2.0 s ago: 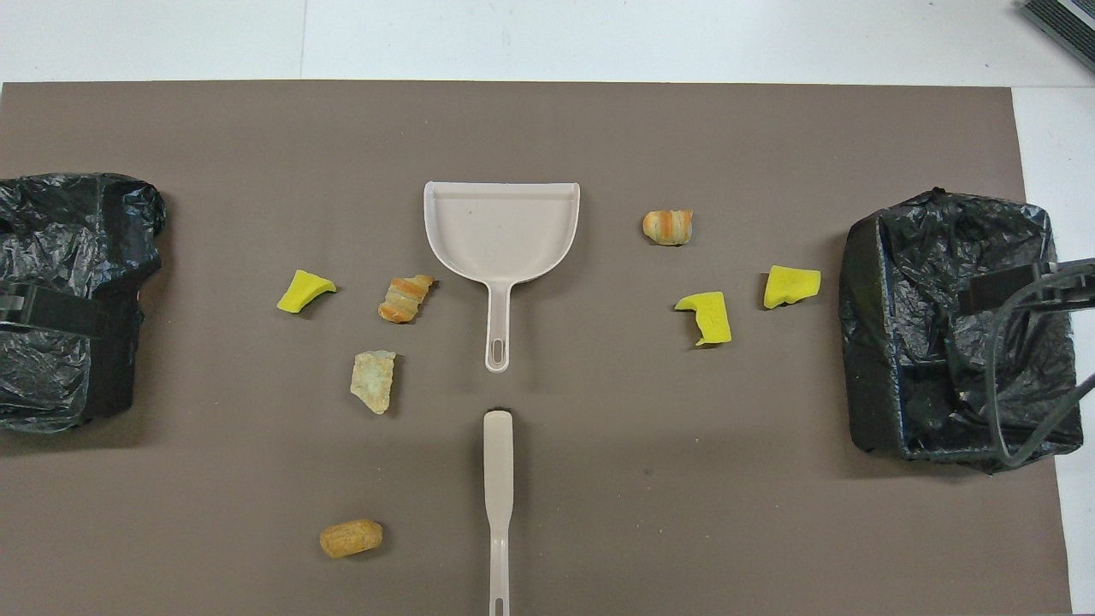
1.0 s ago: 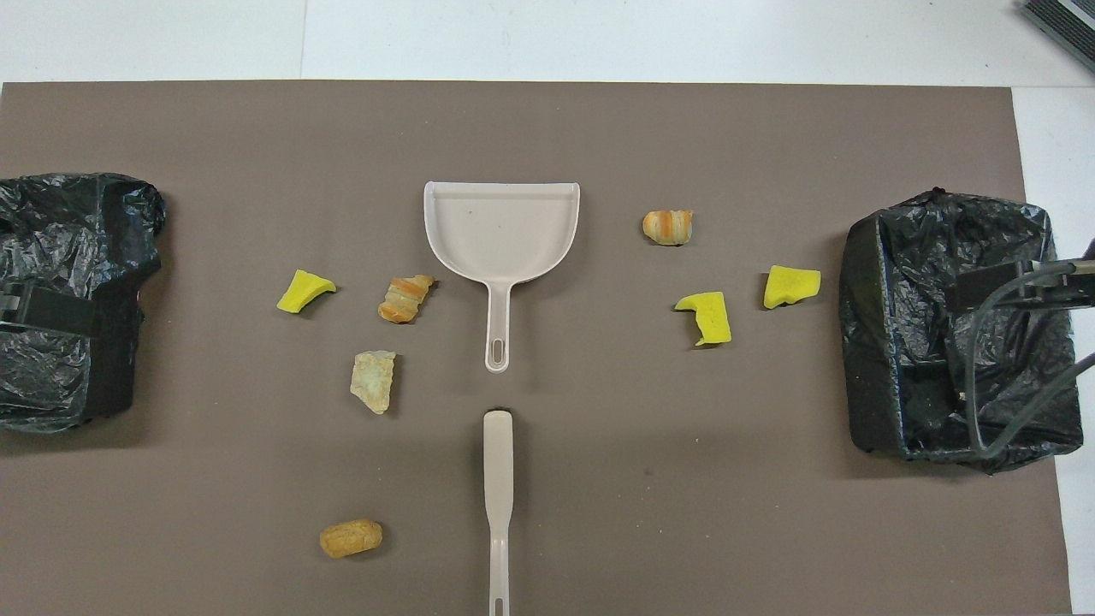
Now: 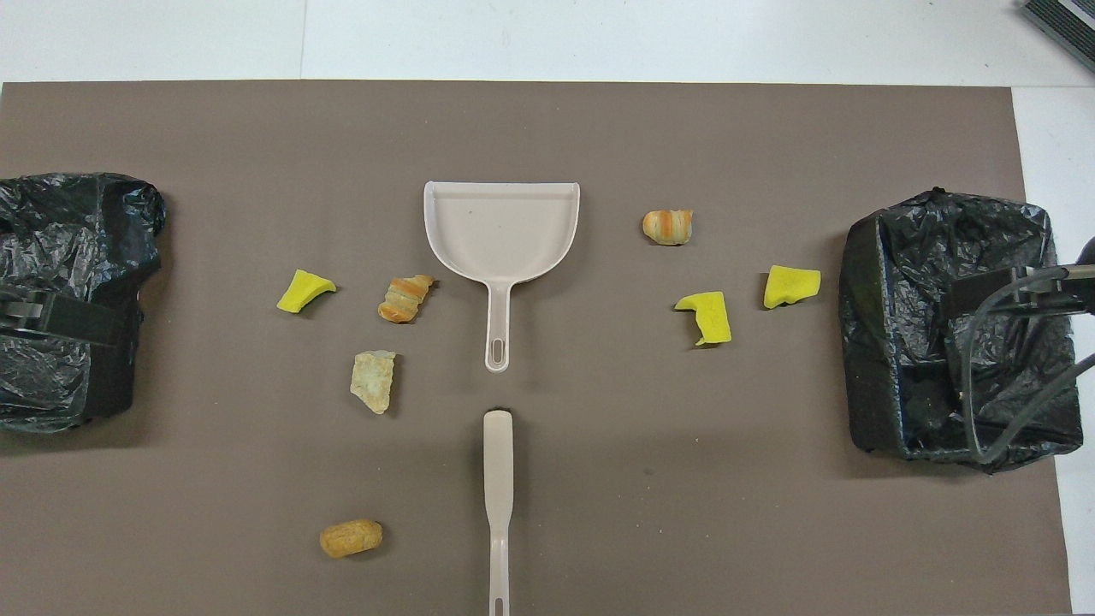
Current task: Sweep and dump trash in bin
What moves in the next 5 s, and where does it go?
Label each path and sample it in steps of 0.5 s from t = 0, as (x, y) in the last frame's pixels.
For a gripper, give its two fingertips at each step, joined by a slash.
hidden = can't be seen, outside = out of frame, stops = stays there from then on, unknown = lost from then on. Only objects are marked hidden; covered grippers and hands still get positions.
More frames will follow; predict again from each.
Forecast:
beige hand brush: (498, 512) (498, 512) (498, 512) (498, 512) (498, 512) (498, 512) (498, 512) (494, 514) (483, 521) (410, 538) (380, 545)
robot's left gripper: (122, 340)/(20, 328) (228, 371)/(133, 358) (403, 438)/(320, 428) (490, 513)/(412, 506) (517, 548)/(446, 544) (529, 567)/(461, 560) (527, 567)/(470, 560) (506, 565)/(488, 563) (467, 587)/(447, 588) (434, 596)/(415, 606) (413, 581)/(398, 598)
robot's right gripper: (1045, 304)/(949, 305) (1039, 306)/(943, 307) (992, 300)/(900, 303) (870, 273)/(788, 269) (739, 264)/(665, 254) (615, 285)/(546, 272) (554, 311)/(489, 301) (536, 321)/(492, 316) (533, 327)/(501, 325) (532, 323)/(510, 325) (581, 316)/(559, 323)

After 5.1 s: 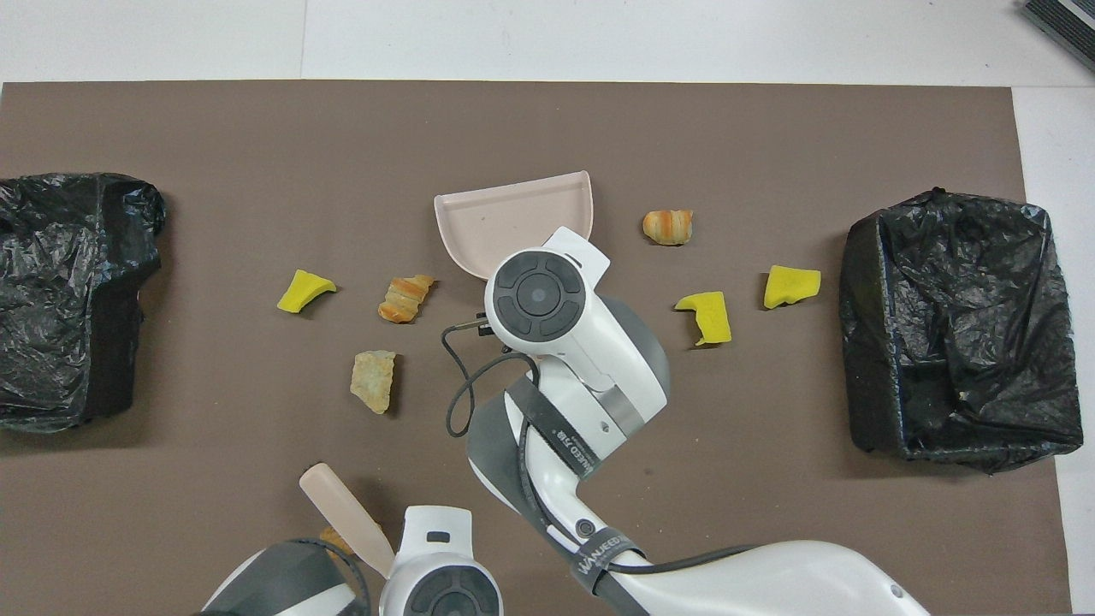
beige dustpan: (518, 241) (586, 294) (592, 322) (602, 331) (604, 332) (600, 332) (596, 333) (590, 335) stops
beige hand brush: (376, 546) (351, 558) (324, 575) (344, 574) (380, 549) (391, 505) (395, 460) (398, 399) (349, 342) (258, 318) (249, 337)
pale bread chunk: (373, 380) (373, 380) (373, 380) (373, 380) (373, 380) (373, 380) (375, 362) (379, 324) (381, 310) stops
brown nugget: (351, 539) hidden hidden hidden hidden hidden hidden (411, 367) stops
robot's left gripper: (410, 579)/(397, 597) (399, 582)/(386, 601) (377, 577)/(367, 598) (406, 574)/(397, 594) (430, 551)/(422, 570) (437, 499)/(428, 517) (449, 430)/(439, 446) (436, 411)/(421, 423) (376, 377)/(357, 385) (257, 362)/(237, 364) (259, 387)/(239, 389)
robot's right gripper: (603, 316)/(581, 324) (673, 334)/(657, 352) (683, 337)/(675, 359) (698, 328)/(695, 350) (694, 324)/(692, 347) (689, 324)/(687, 347) (681, 325)/(680, 348) stops

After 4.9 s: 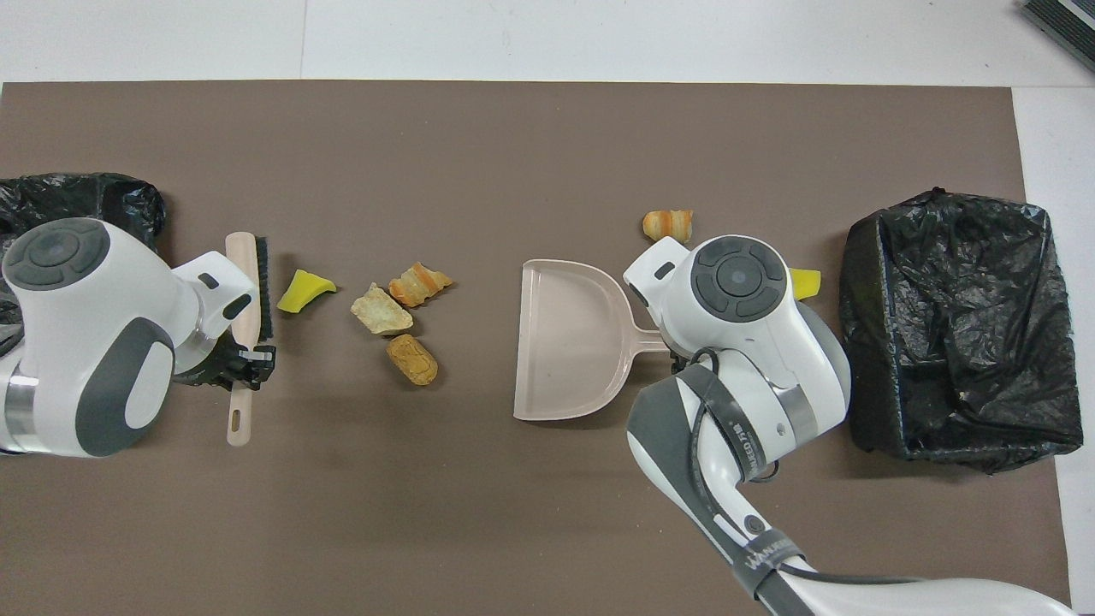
beige dustpan: (589, 341) (577, 344) (567, 349) (559, 351) (551, 352) (551, 352) (551, 352) (551, 352) (554, 352) (558, 351) (600, 333)
beige hand brush: (245, 334) (267, 349) (343, 359) (418, 382) (491, 416) (463, 399) (439, 367) (420, 345) (476, 388) (474, 391) (457, 428)
yellow sponge scrap: (306, 291) (311, 291) (386, 296) (464, 316) (541, 342) (541, 342) (541, 342) (541, 342) (561, 349) (566, 348) (607, 330)
striped croissant piece: (419, 284) (419, 284) (437, 280) (464, 278) (455, 299) (455, 299) (457, 300) (475, 303) (539, 346) (543, 344) (577, 330)
pale bread chunk: (381, 310) (381, 310) (412, 317) (490, 337) (568, 361) (568, 361) (568, 361) (568, 361) (577, 365) (584, 365) (628, 349)
brown nugget: (411, 359) (411, 359) (417, 365) (454, 380) (537, 397) (534, 400) (534, 400) (534, 400) (536, 400) (539, 399) (580, 383)
robot's left gripper: (254, 381)/(234, 383) (283, 394)/(264, 395) (348, 400)/(330, 397) (447, 444)/(429, 440) (492, 471)/(473, 468) (430, 407)/(410, 402) (367, 355)/(350, 347) (398, 380)/(384, 370) (461, 434)/(447, 424) (462, 436)/(444, 433) (468, 476)/(448, 476)
robot's right gripper: (679, 329)/(679, 351) (663, 332)/(663, 354) (659, 333)/(660, 355) (645, 339)/(645, 361) (642, 339)/(643, 361) (642, 339)/(643, 361) (643, 339)/(643, 361) (643, 339)/(643, 361) (647, 338)/(647, 360) (659, 332)/(659, 354) (693, 317)/(693, 340)

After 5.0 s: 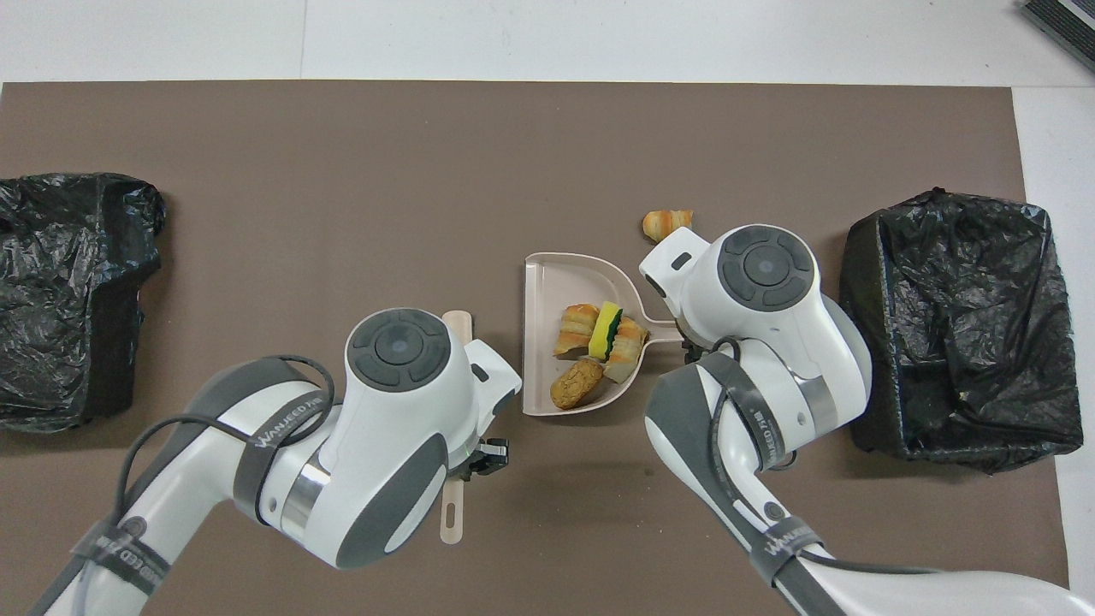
beige dustpan: (597, 334) (635, 327) (747, 317) (836, 314) (936, 317) (1016, 321) (1076, 322) (1092, 312) (1093, 307) (1057, 291) (956, 264)
beige hand brush: (455, 423) (484, 492) (507, 547) (506, 551) stops
yellow sponge scrap: (604, 330) (645, 323) (752, 308) (838, 302) (926, 304) (983, 308) (988, 308) (950, 303) (952, 303) (950, 303) hidden
striped croissant piece: (575, 330) (609, 325) (711, 316) (794, 312) (879, 312) (929, 314) (933, 317) (914, 308) (914, 308) (914, 308) hidden
pale bread chunk: (624, 349) (667, 344) (783, 329) (871, 322) (962, 324) (1022, 326) (1028, 328) (980, 335) (981, 335) (979, 335) hidden
brown nugget: (577, 383) (616, 380) (732, 371) (820, 369) (911, 372) (976, 375) (989, 387) (928, 414) stops
robot's left gripper: (465, 469)/(445, 469) (503, 579)/(483, 581) (526, 601)/(507, 604) (520, 604)/(501, 606) (520, 608)/(489, 610) (528, 590)/(456, 599) (394, 492)/(310, 503) (291, 403)/(200, 403) (196, 325)/(107, 313) (174, 276)/(83, 264) (131, 276)/(33, 264)
robot's right gripper: (689, 319)/(689, 341) (764, 301)/(767, 324) (865, 277)/(872, 301) (1004, 273)/(1013, 298) outside outside outside outside outside outside (1069, 243)/(1066, 274)

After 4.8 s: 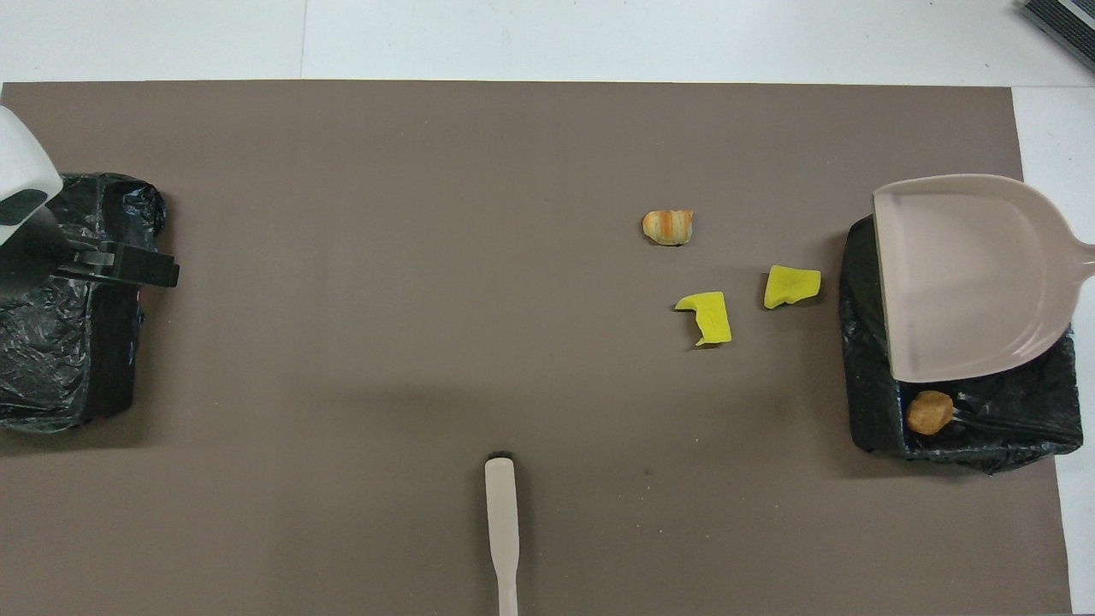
beige dustpan: (992, 274) (894, 246) (797, 220) (695, 216) (591, 233) (541, 242) (520, 246) stops
robot's left gripper: (139, 271)/(42, 260) (130, 273)/(31, 262) (129, 276)/(29, 265) (126, 279)/(27, 268) (110, 316)/(7, 305) (107, 308)/(3, 296) (107, 307)/(3, 296) (101, 307)/outside (86, 308)/outside (222, 300)/(127, 294) (365, 298)/(284, 290)
robot's right gripper: outside (972, 253)/(961, 280) (848, 275)/(828, 293) (711, 299)/(687, 307) (591, 317)/(568, 320) (546, 316)/(515, 318) (563, 306)/(495, 310) (575, 382)/(504, 388) (565, 474)/(495, 484) (556, 542)/(486, 554) (553, 593)/(486, 601)

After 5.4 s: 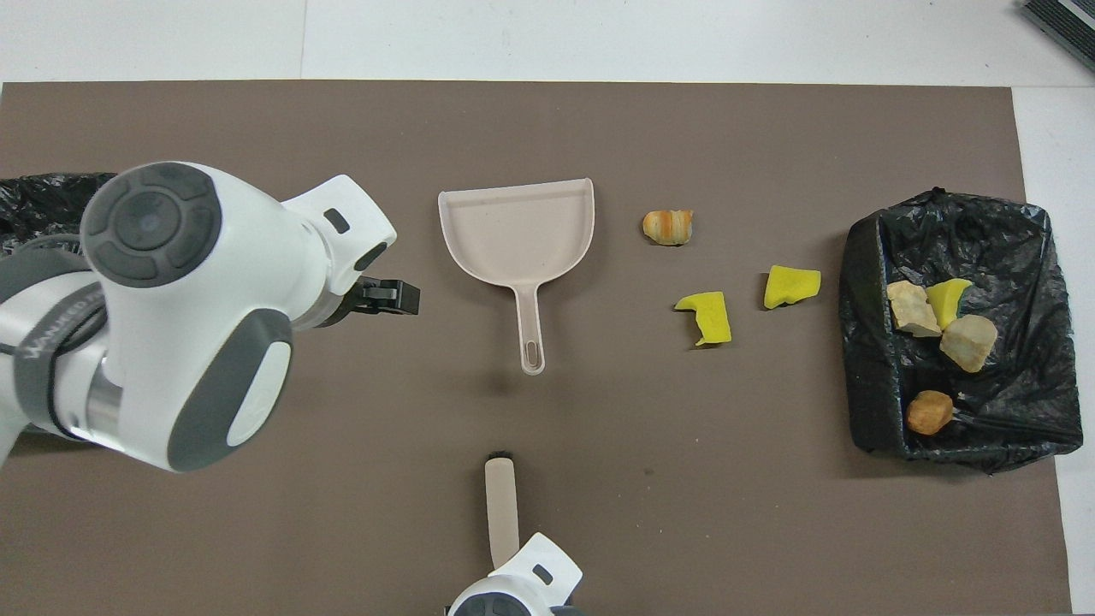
beige dustpan: (520, 246) (520, 246) (520, 246) (520, 245) (519, 241) (505, 230) (483, 243) (485, 288) (489, 315) (491, 332) (489, 332)
beige hand brush: (503, 556) (503, 556) (532, 527) (620, 469) (699, 407) (755, 352) (824, 313) (837, 313) (761, 323) (658, 334) (595, 358)
small striped bread roll: (667, 226) (667, 226) (667, 226) (667, 226) (667, 226) (667, 226) (667, 226) (667, 226) (658, 222) (645, 216) (643, 217)
L-shaped yellow sponge scrap: (707, 317) (707, 317) (707, 317) (707, 317) (707, 317) (707, 317) (707, 317) (707, 317) (676, 335) (630, 361) (573, 376)
blocky yellow sponge scrap: (790, 286) (790, 286) (790, 286) (790, 286) (790, 286) (790, 286) (790, 286) (785, 289) (721, 306) (631, 329) (573, 359)
robot's left gripper: (464, 318)/(389, 318) (531, 320)/(464, 322) (571, 329)/(508, 335) (568, 330)/(515, 336) (538, 325)/(517, 325) (467, 309)/(447, 301) (408, 317)/(396, 298) (392, 342)/(387, 321) (393, 367)/(390, 352) (393, 370)/(388, 344) (393, 370)/(388, 343)
robot's right gripper: (544, 611)/outside (527, 614)/outside (554, 577)/(536, 575) (649, 523)/(630, 520) (712, 451)/(694, 449) (786, 382)/(767, 381) (876, 347)/(856, 351) (857, 353)/(839, 358) (776, 354)/(759, 357) (669, 378)/(652, 379) (590, 412)/(573, 411)

